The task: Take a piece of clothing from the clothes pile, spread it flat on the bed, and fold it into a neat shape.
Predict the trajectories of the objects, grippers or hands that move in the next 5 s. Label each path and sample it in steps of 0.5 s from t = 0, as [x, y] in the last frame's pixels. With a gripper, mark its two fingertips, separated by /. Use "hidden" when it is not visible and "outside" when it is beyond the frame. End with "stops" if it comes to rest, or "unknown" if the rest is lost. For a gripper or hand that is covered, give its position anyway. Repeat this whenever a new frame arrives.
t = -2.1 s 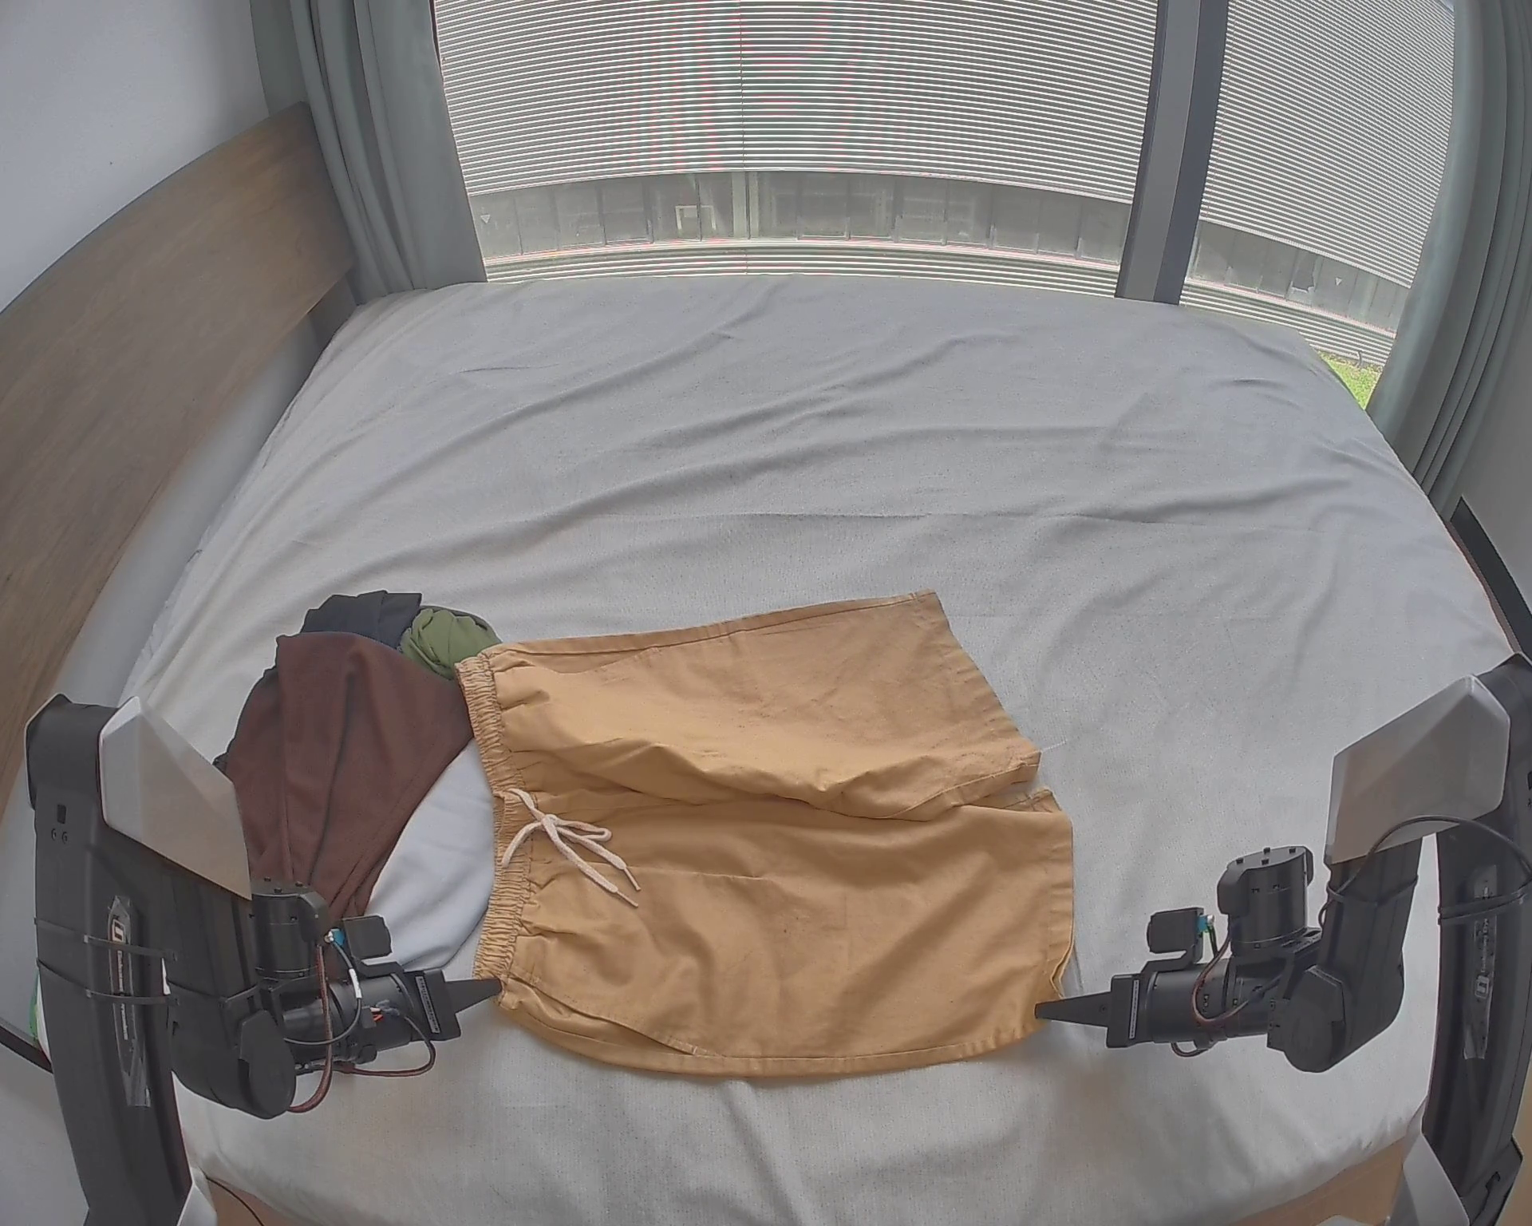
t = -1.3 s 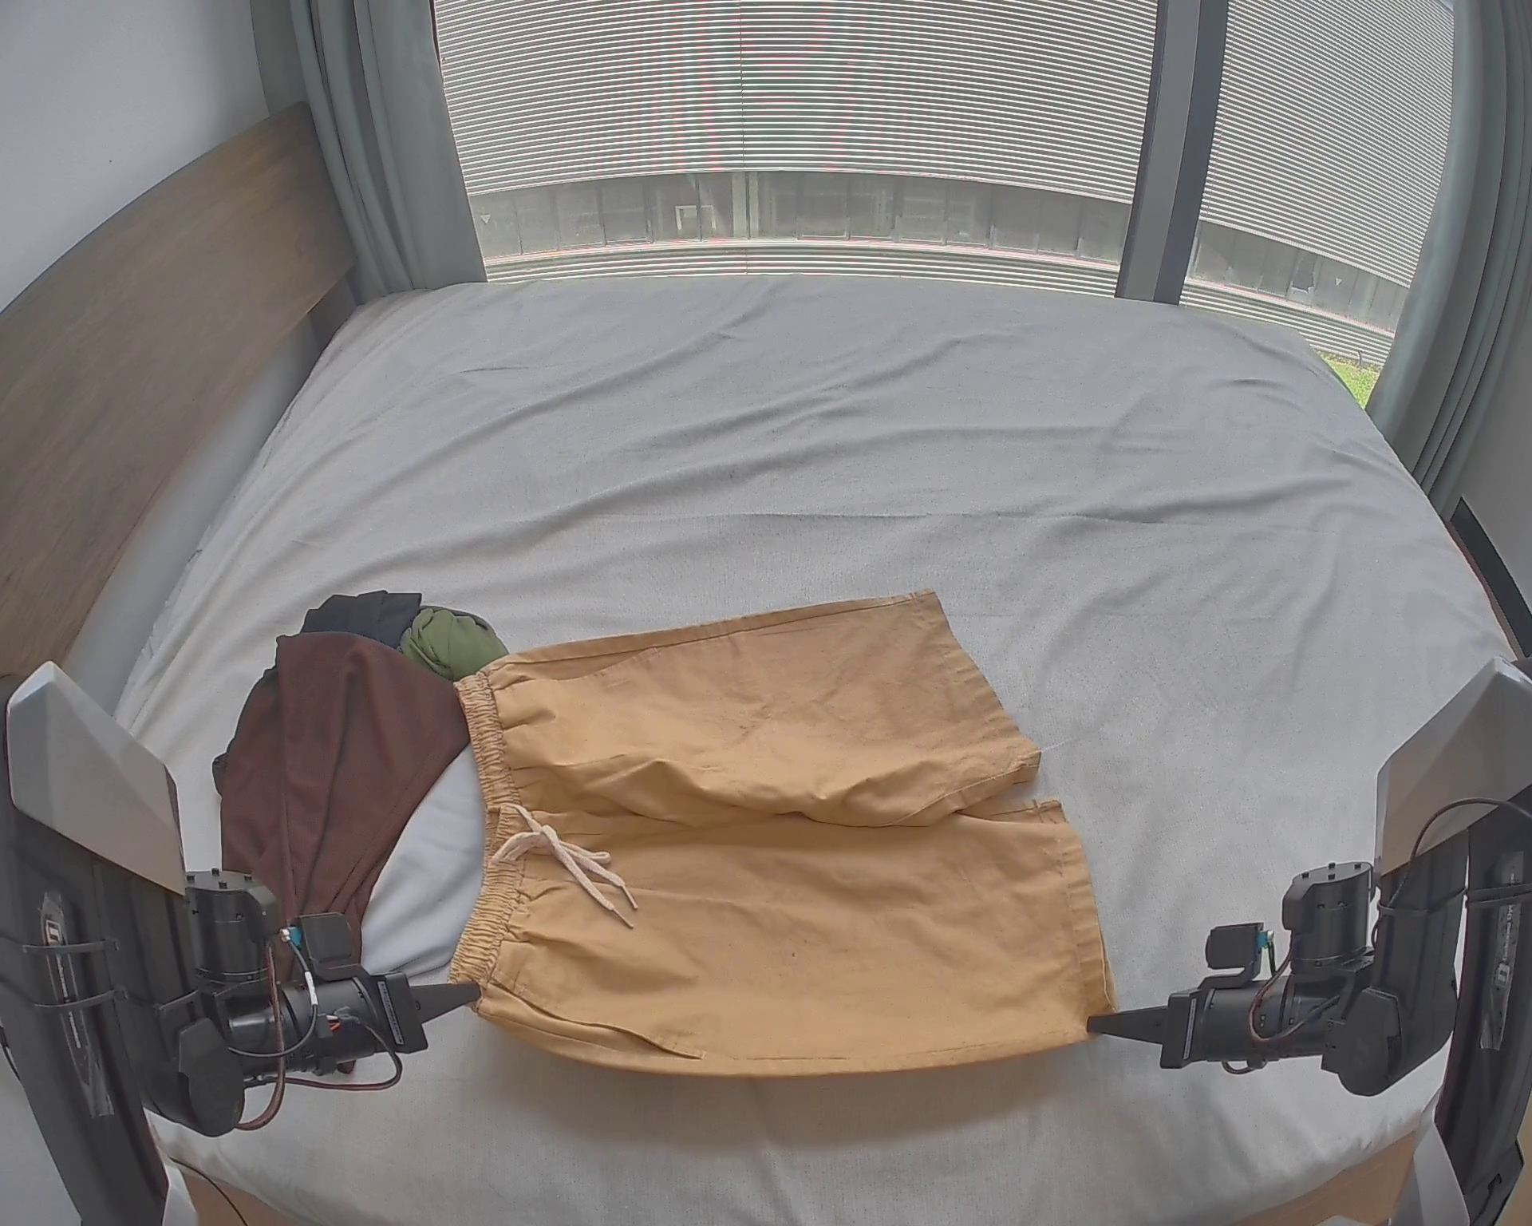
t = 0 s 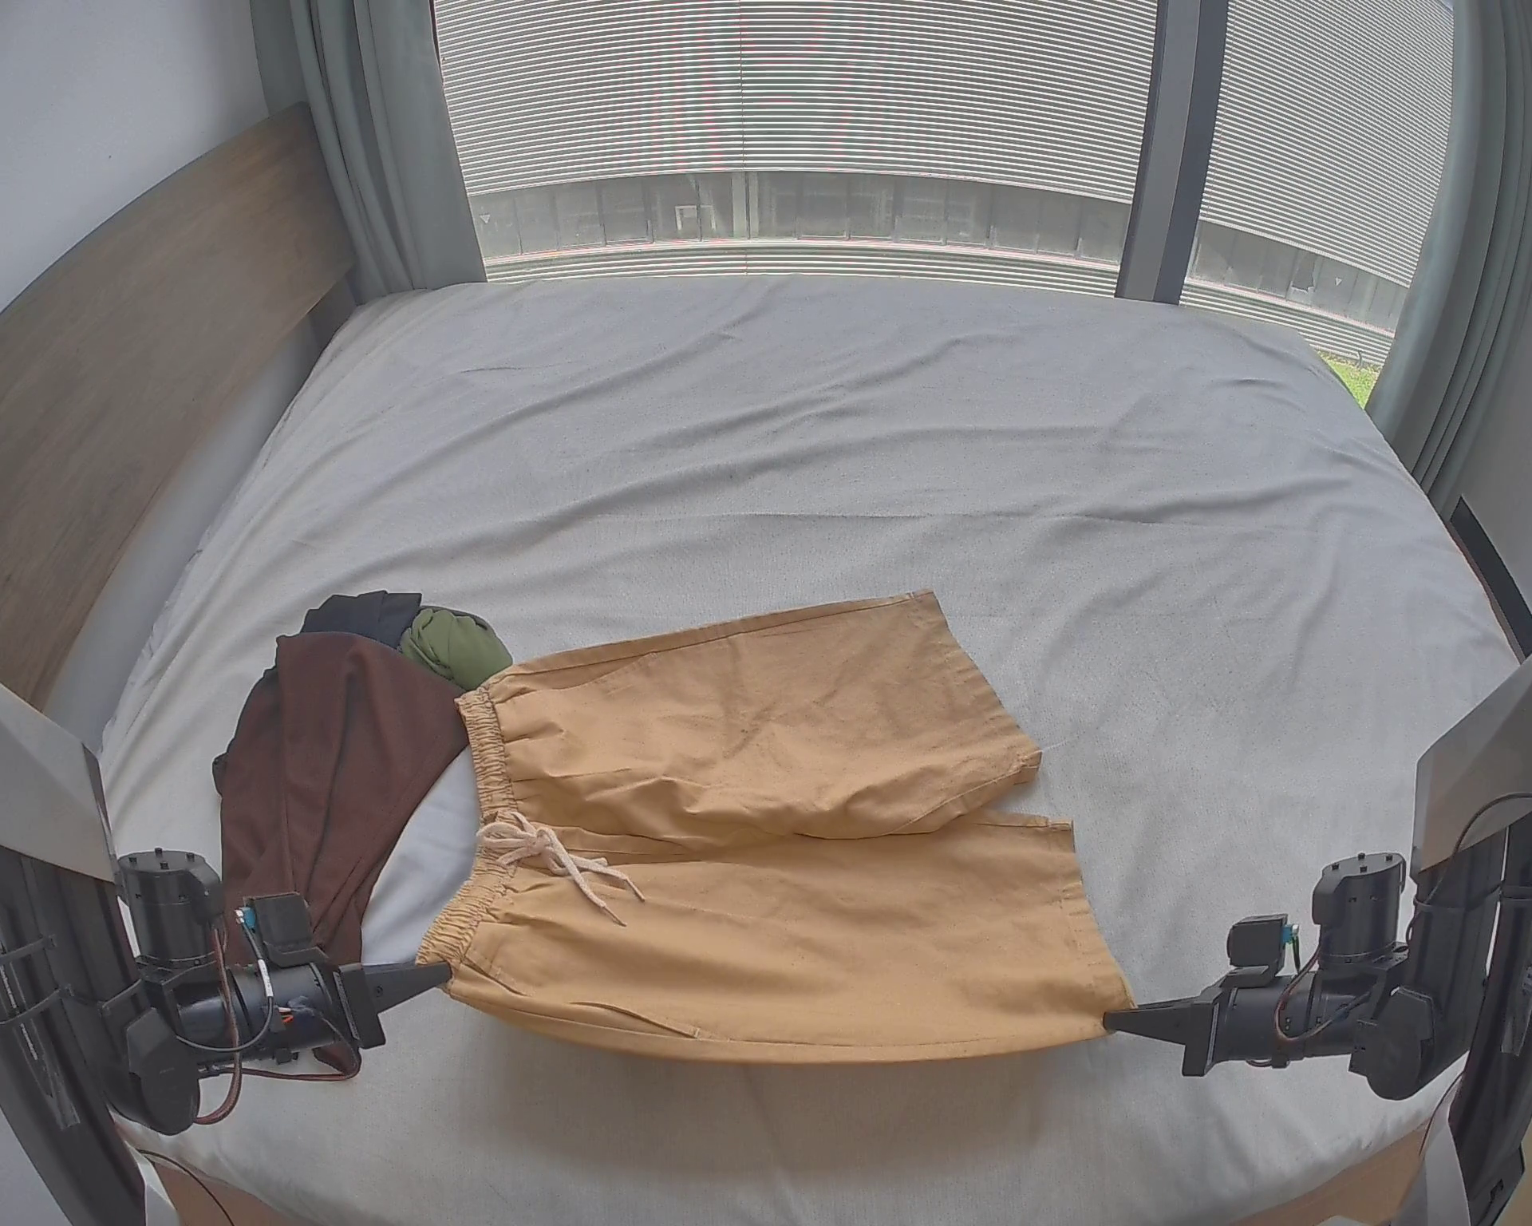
tan drawstring shorts: [771, 843] [766, 844] [762, 845] [760, 827] [755, 784] [755, 761] [741, 771] stops
robot's left gripper: [440, 969]/[444, 970] [397, 895]/[400, 896] [389, 921]/[393, 921] [380, 904]/[384, 904] [381, 853]/[385, 852] [382, 786]/[386, 784] [392, 772]/[396, 769] [399, 775]/[402, 772] [409, 779]/[413, 776] stops
robot's right gripper: [1110, 1014]/[1113, 1012] [1130, 967]/[1133, 964] [1147, 966]/[1150, 964] [1152, 896]/[1155, 894] [1153, 728]/[1156, 728] [1136, 652]/[1139, 653] [1116, 619]/[1117, 620] [1088, 677]/[1090, 678] [988, 744]/[1042, 755] [945, 770]/[1006, 780] [922, 767]/[986, 776]

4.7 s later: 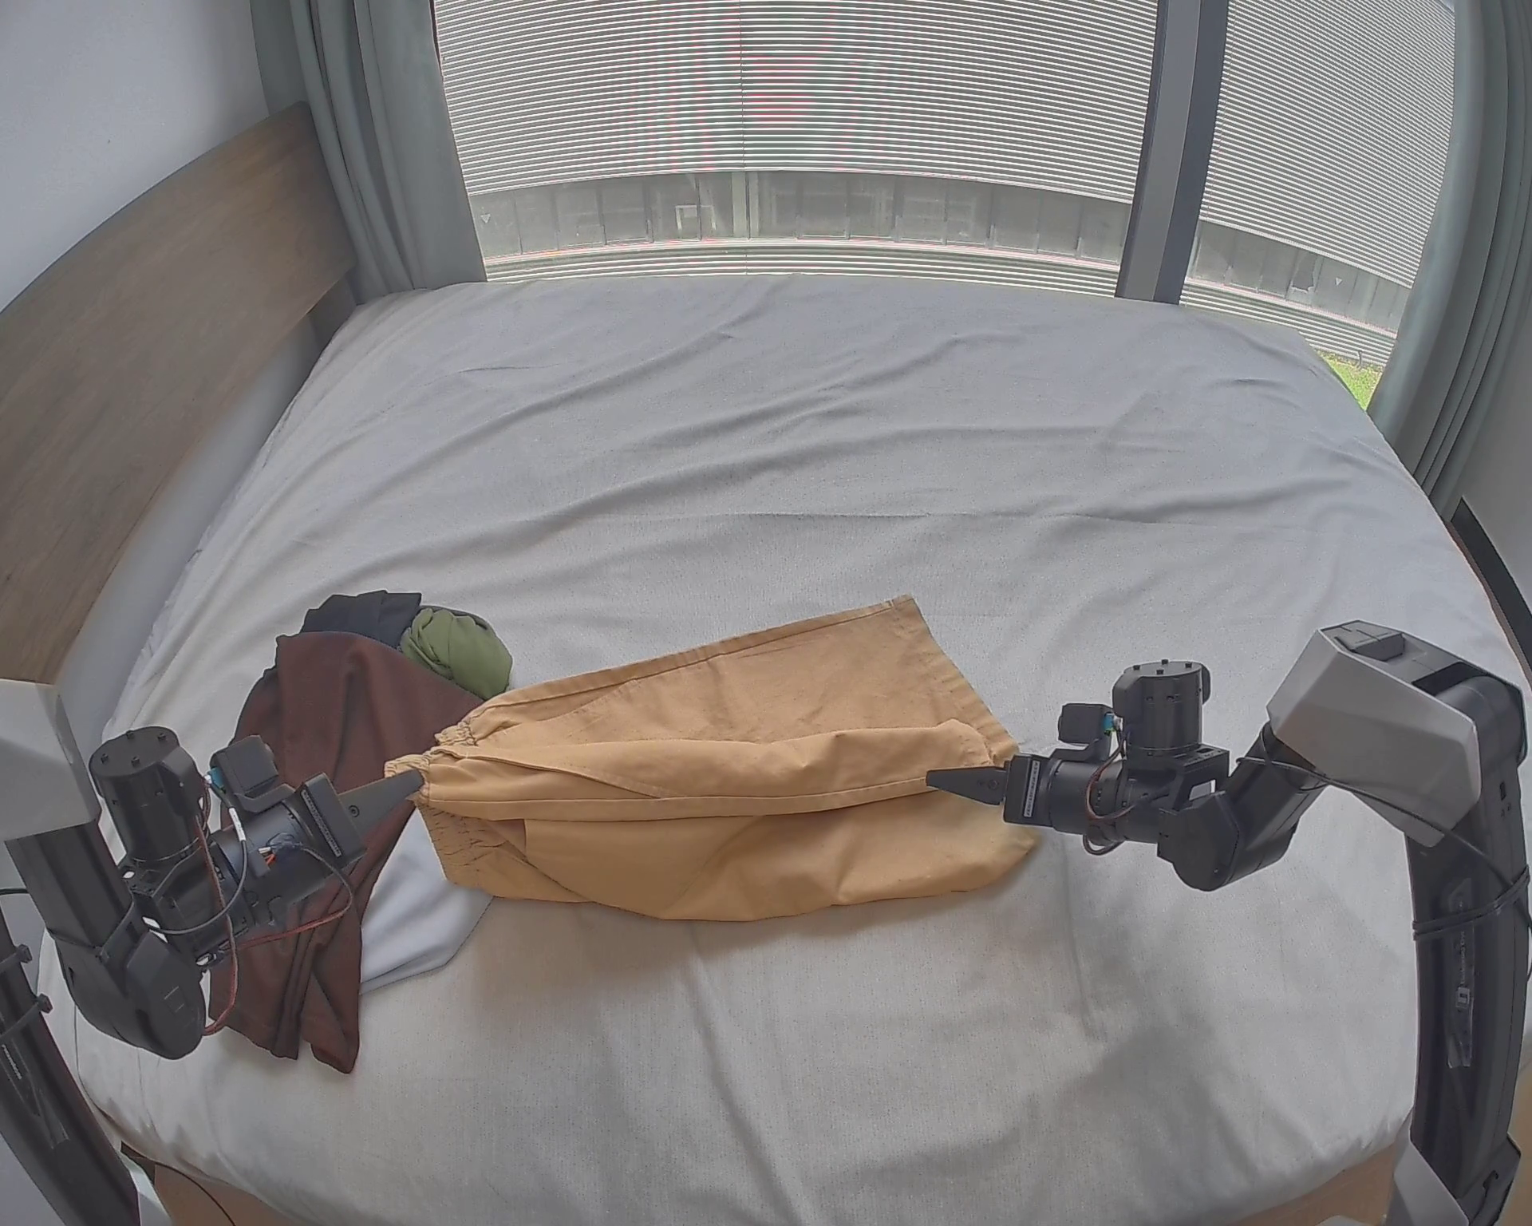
robot's left gripper: [410, 778]/[414, 775] [414, 784]/[417, 781] [415, 786]/[419, 784] [416, 787]/[419, 785] [415, 790]/[419, 787] [416, 792]/[419, 790] [416, 788]/[420, 785] [429, 750]/[432, 747] [426, 753]/[429, 750] [427, 745]/[430, 741] [431, 725]/[435, 721]
robot's right gripper: [933, 771]/[996, 779] [918, 762]/[974, 773] [951, 764]/[953, 764] [963, 749]/[965, 749] [919, 730]/[981, 749] [925, 730]/[959, 743] [958, 709]/[961, 710] [993, 624]/[997, 626] [975, 559]/[978, 561] [959, 535]/[962, 537] [947, 565]/[951, 567]

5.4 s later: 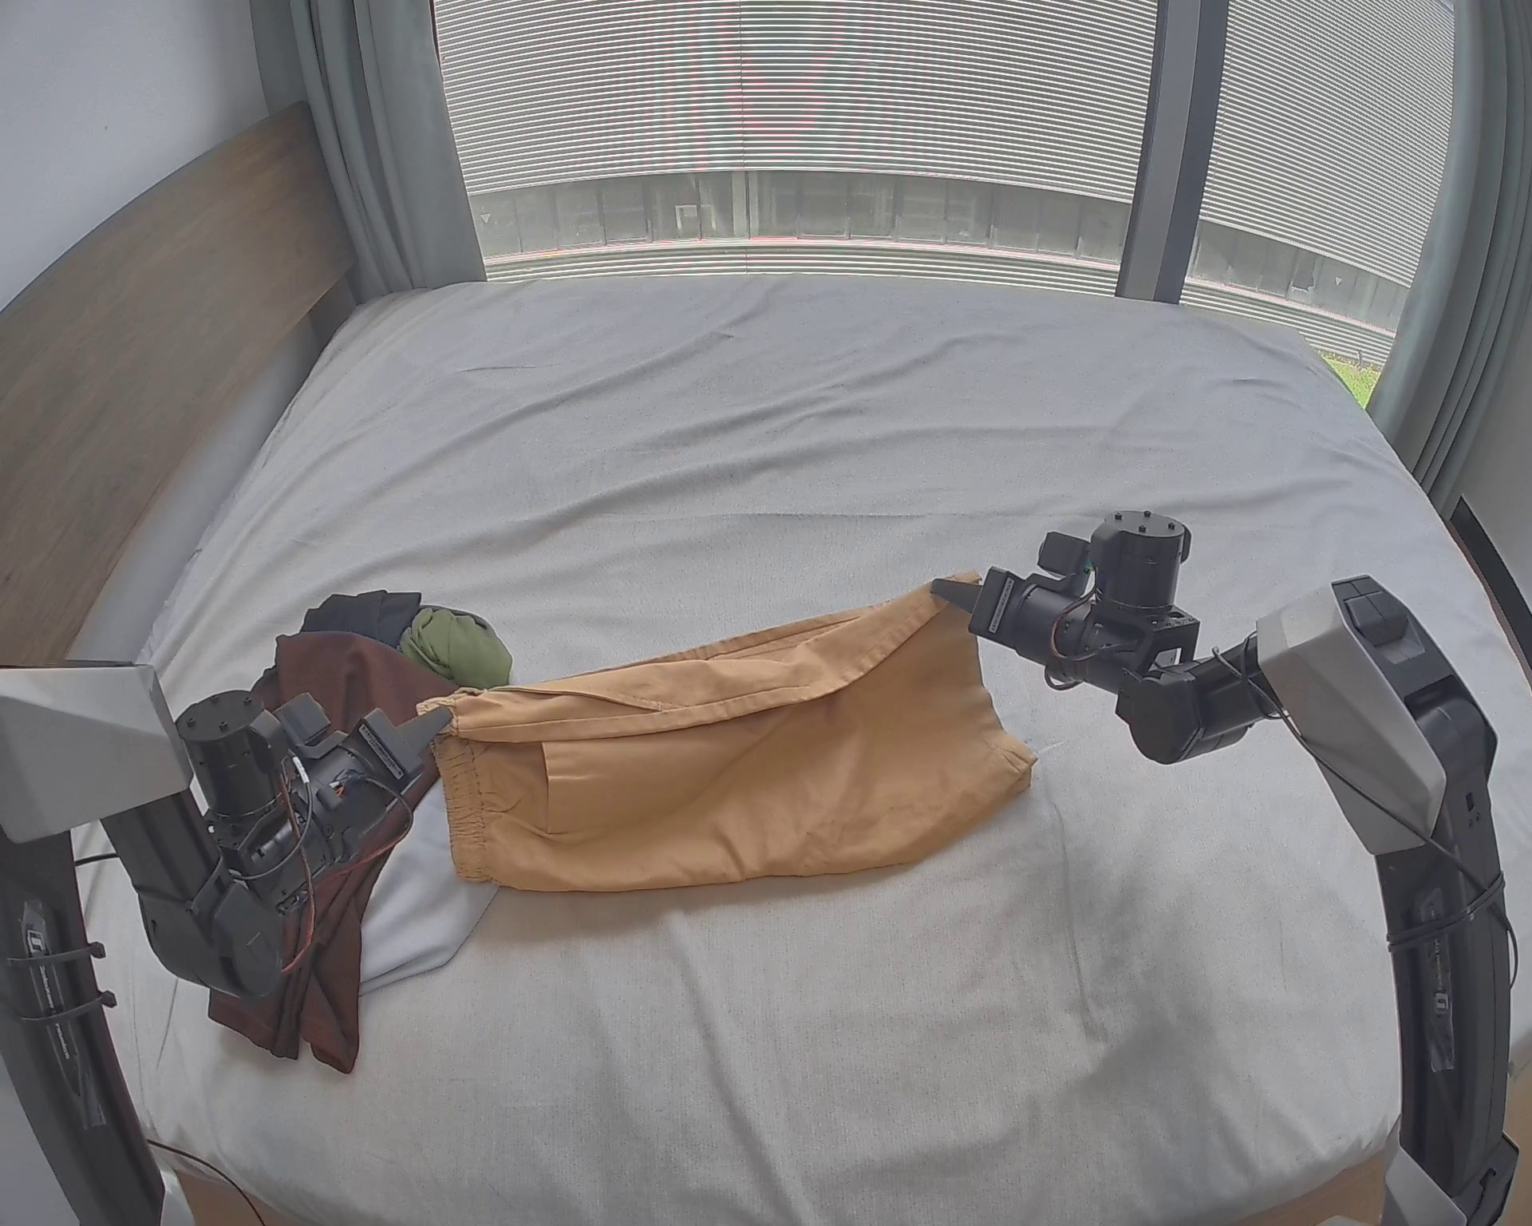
tan drawstring shorts: [737, 754] [735, 757] [732, 758] [730, 759] [730, 759] [730, 759] [730, 759] [730, 759] [736, 763] [772, 791] [824, 833]
robot's left gripper: [439, 716]/[442, 712] [430, 743]/[463, 707] [401, 739]/[453, 682] [415, 735]/[469, 683] [418, 736]/[477, 695] [418, 739]/[478, 698] [421, 746]/[481, 705] [423, 750]/[483, 710] [423, 754]/[482, 713] stops
robot's right gripper: [938, 579]/[942, 581] [930, 572]/[938, 575] [922, 555]/[985, 581] [954, 679]/[1023, 699] [968, 778]/[1039, 791] [952, 788]/[1023, 802] [890, 759]/[960, 780] [863, 755]/[932, 774] [903, 777]/[910, 779] [941, 824]/[950, 825] [1026, 891]/[1034, 891]

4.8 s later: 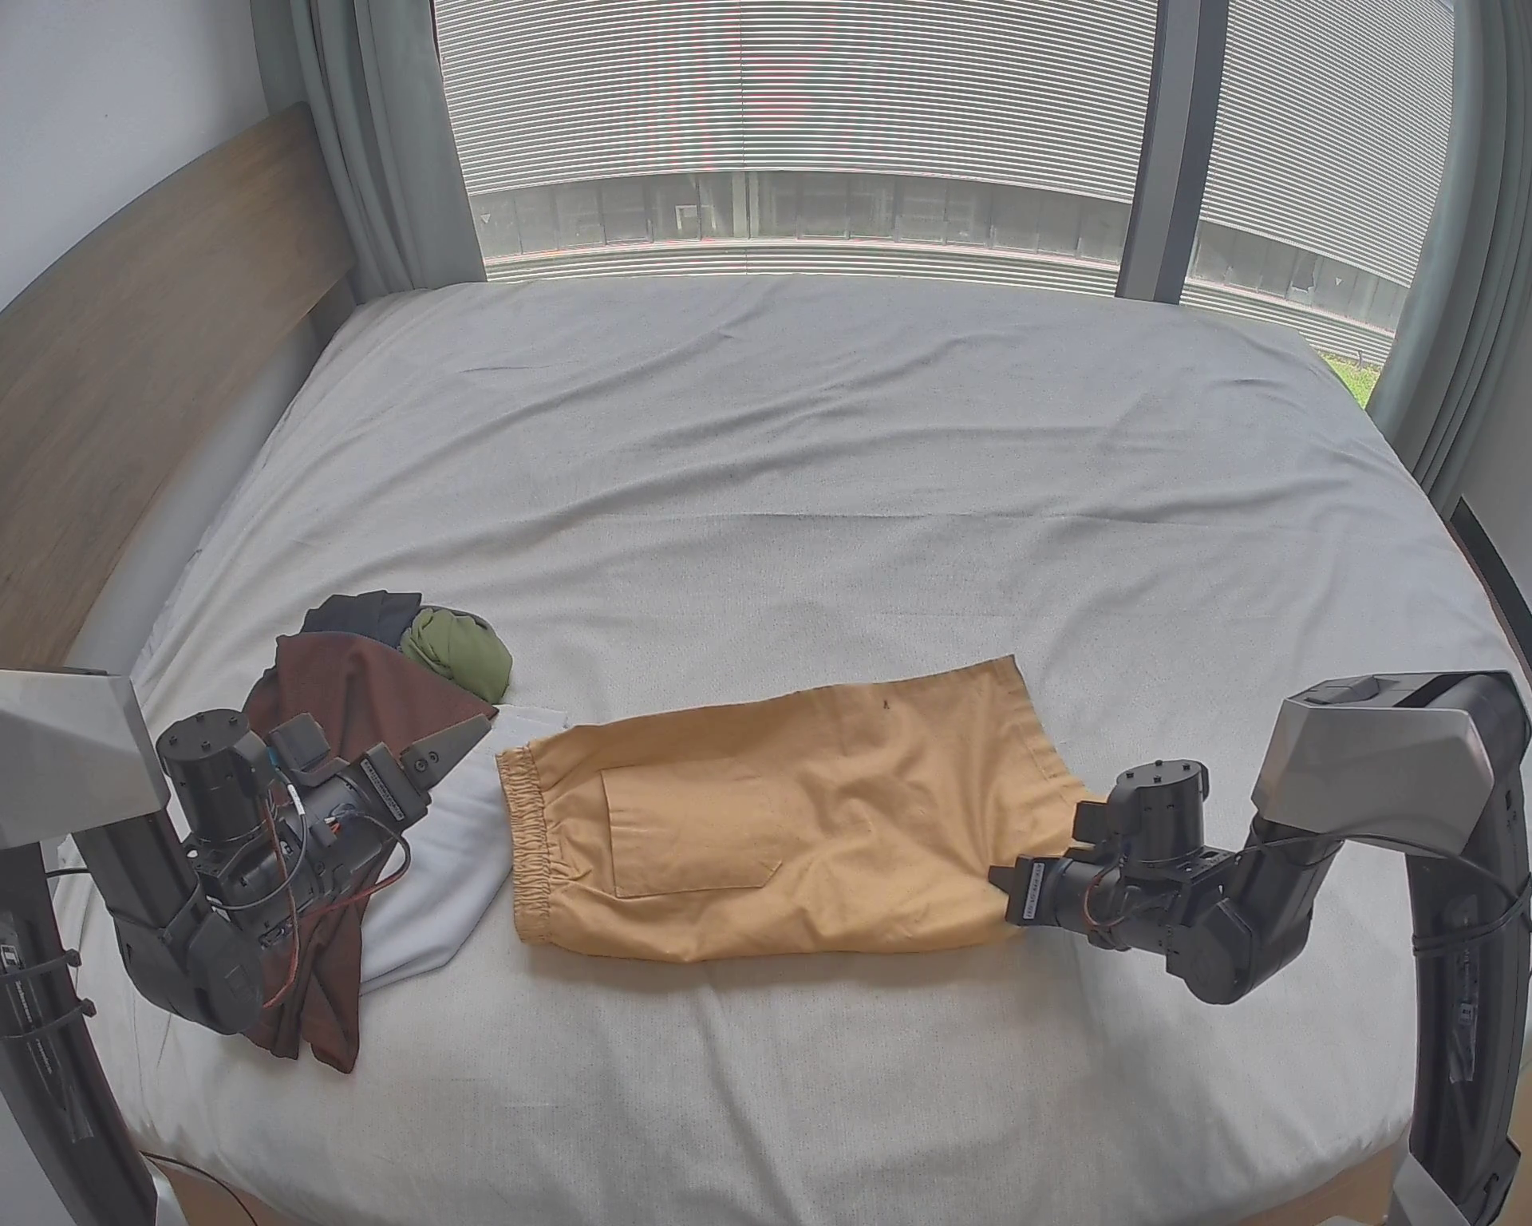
tan drawstring shorts: [814, 824] [840, 848] [867, 872] [888, 891] stops
robot's left gripper: [422, 764]/[481, 723] [423, 764]/[482, 723] [438, 777]/[498, 737] [482, 826]/[545, 794] [519, 883]/[586, 854] [547, 916]/[620, 889] [579, 949]/[655, 923] [604, 976]/[683, 952] [605, 962]/[686, 933] [620, 926]/[695, 891] [630, 916]/[705, 880]
robot's right gripper: [994, 863]/[1002, 864] [1066, 920]/[1075, 919] [1064, 954]/[1084, 952] [979, 1085]/[1055, 1058] [925, 1090]/[991, 1046] [890, 988]/[955, 958] [889, 983]/[954, 952] [886, 982]/[951, 952] stops

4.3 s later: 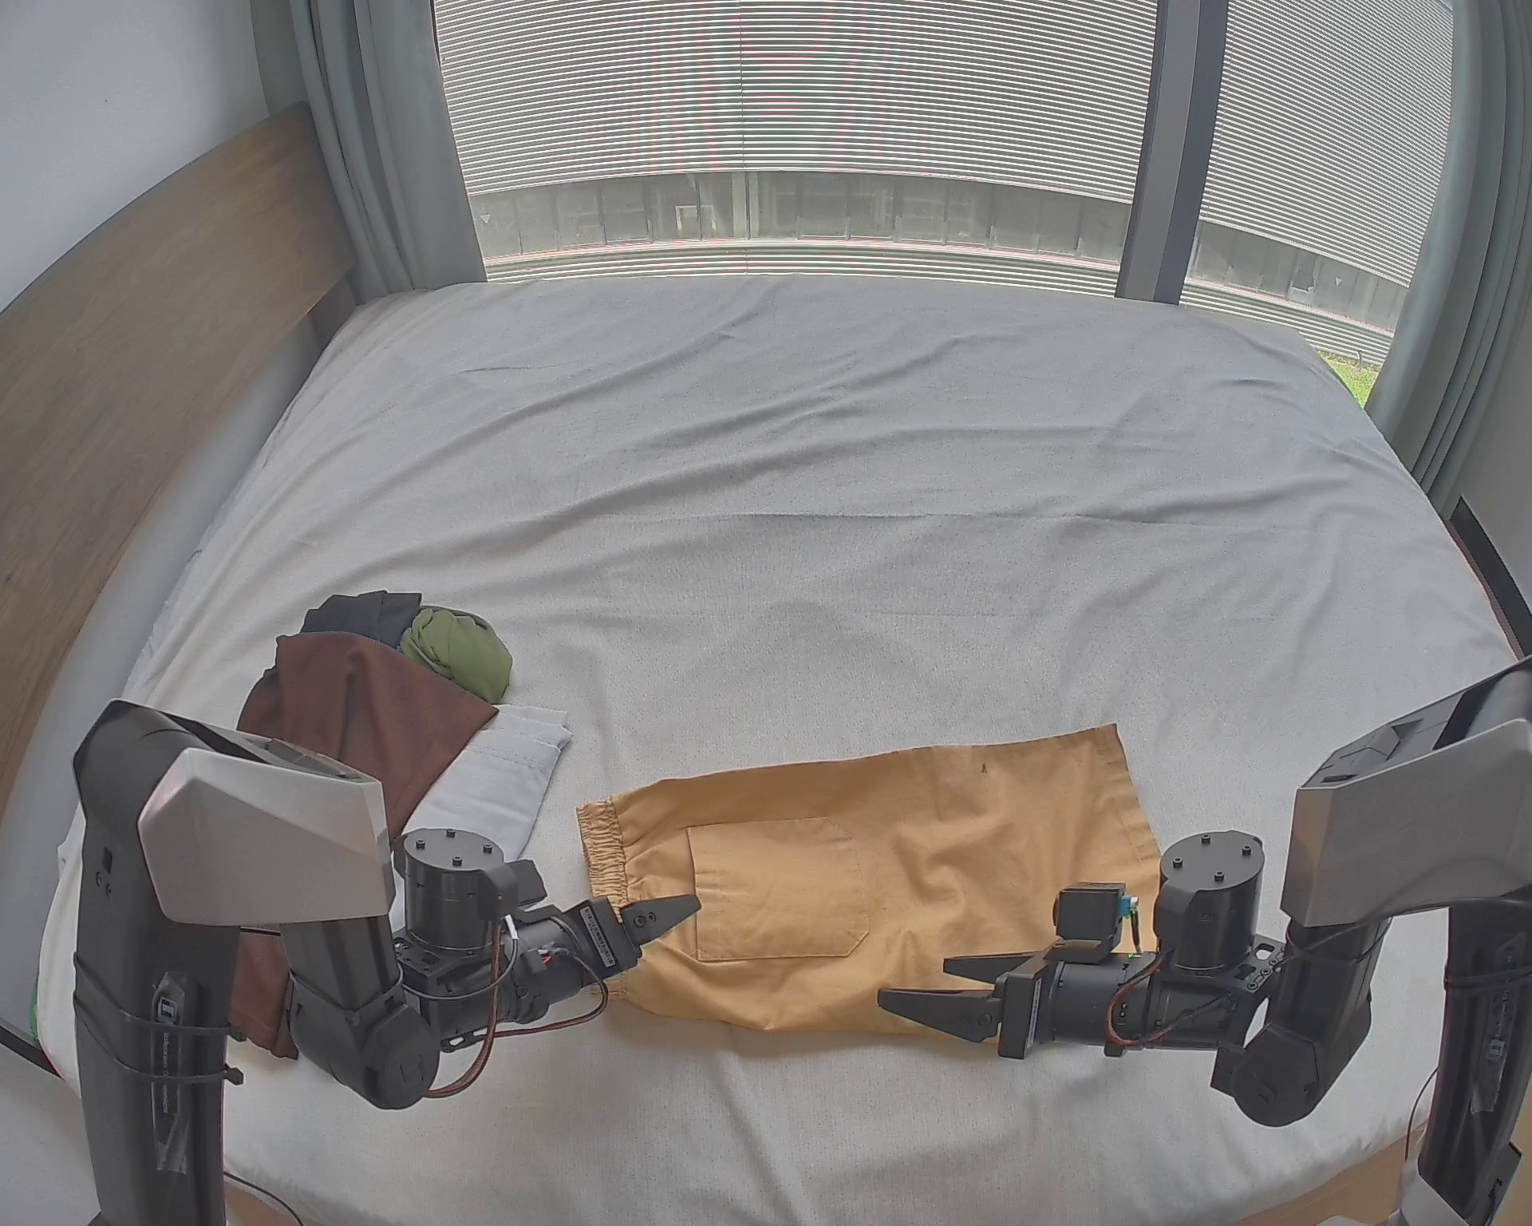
tan drawstring shorts: [888, 891] [886, 889] [883, 887] [866, 888] [792, 898] [739, 906] [770, 908] [801, 910] [828, 910] [854, 910] [867, 912]
robot's left gripper: [617, 936]/[694, 901] [626, 921]/[700, 886] [655, 902]/[678, 891] [617, 880]/[627, 876] [526, 889]/[534, 884] [468, 888]/[476, 883] [522, 893]/[531, 889] [636, 861]/[646, 857] [705, 843]/[716, 839] [779, 852]/[790, 850] [881, 853]/[893, 851]
robot's right gripper: [882, 988]/[948, 956] [880, 993]/[946, 961] [880, 991]/[946, 959] [879, 1000]/[945, 969] [879, 1005]/[944, 971] [878, 1007]/[944, 972] [879, 1001]/[944, 965] [900, 958]/[964, 924] [933, 914]/[996, 881] [980, 849]/[1041, 826] [1018, 802]/[1076, 788]

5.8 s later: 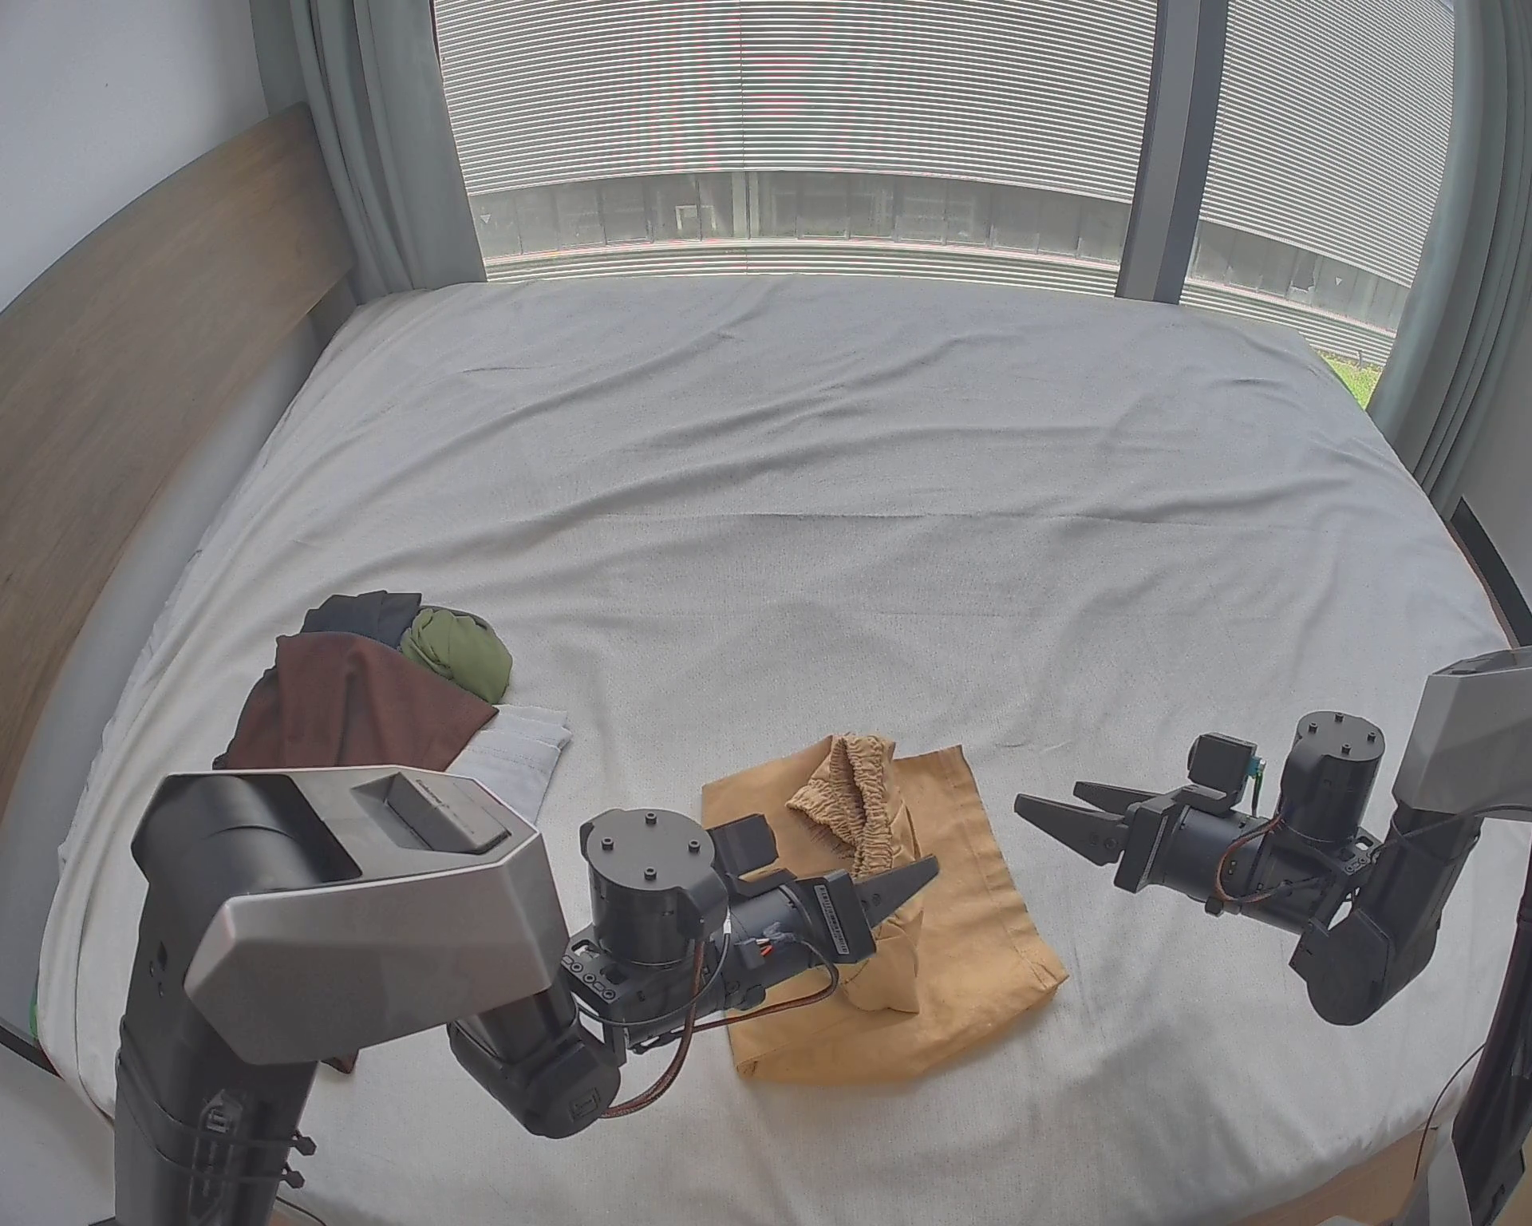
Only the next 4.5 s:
tan drawstring shorts: [874, 917] [878, 924] [878, 924] [878, 924] [878, 924] [878, 924] [870, 908] [855, 880] [840, 852] [804, 765]
robot's left gripper: [885, 868]/[930, 861] [836, 873]/[928, 856] [703, 857]/[793, 837] [556, 820]/[642, 803] [524, 851]/[609, 843] [528, 864]/[613, 857] [529, 869]/[615, 862] [526, 869]/[613, 865] [497, 859]/[585, 860] [499, 867]/[588, 869]
robot's right gripper: [1022, 794]/[1080, 781] [1020, 802]/[1079, 788] [1006, 840]/[1067, 822] [988, 871]/[1054, 847] [1012, 906]/[1078, 888] [976, 973]/[1042, 954] [944, 987]/[1012, 969] [961, 971]/[973, 967] [905, 815]/[915, 811] [863, 692]/[874, 690]

